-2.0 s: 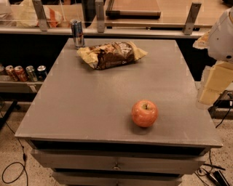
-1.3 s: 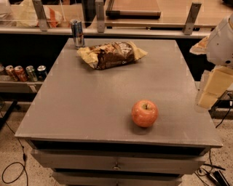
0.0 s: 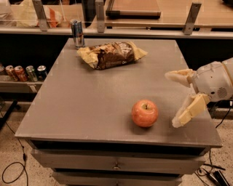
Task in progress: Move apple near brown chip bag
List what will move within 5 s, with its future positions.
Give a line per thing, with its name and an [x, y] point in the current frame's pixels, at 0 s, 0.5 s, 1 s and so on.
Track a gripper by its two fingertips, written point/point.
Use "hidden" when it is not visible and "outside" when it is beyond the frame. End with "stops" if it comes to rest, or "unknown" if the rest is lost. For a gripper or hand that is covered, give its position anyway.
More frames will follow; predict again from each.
red apple: [145, 113] [145, 113] [145, 113] [145, 113] [145, 113] [145, 113] [145, 113] [145, 114] [145, 110] [146, 104] [146, 98]
robot gripper: [166, 76]/[175, 125] [166, 77]/[174, 128] [163, 80]/[171, 132] [159, 83]/[168, 135] [154, 87]/[164, 139] [149, 92]/[158, 138] [143, 101]/[146, 128] [143, 101]/[146, 127] [143, 97]/[146, 124] [145, 91]/[148, 118] [144, 85]/[147, 112]

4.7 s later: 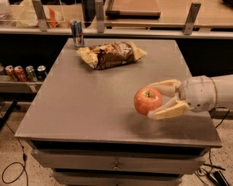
red apple: [148, 101] [145, 97] [143, 84] [141, 69] [137, 63] [132, 60] [127, 60] [126, 59] stops
brown chip bag: [111, 55] [111, 55] [111, 55] [111, 55] [111, 55] [110, 55] [108, 54] [107, 53] [107, 53] [106, 52] [106, 52]
robot gripper: [146, 88]/[150, 115] [143, 84]/[145, 110] [142, 73]/[142, 95] [141, 60]/[139, 78] [138, 54]/[134, 70] [134, 51]/[129, 66] [130, 52]/[123, 65] [129, 52]/[122, 65] [129, 52]/[122, 66] [128, 51]/[122, 68] [127, 47]/[123, 72]

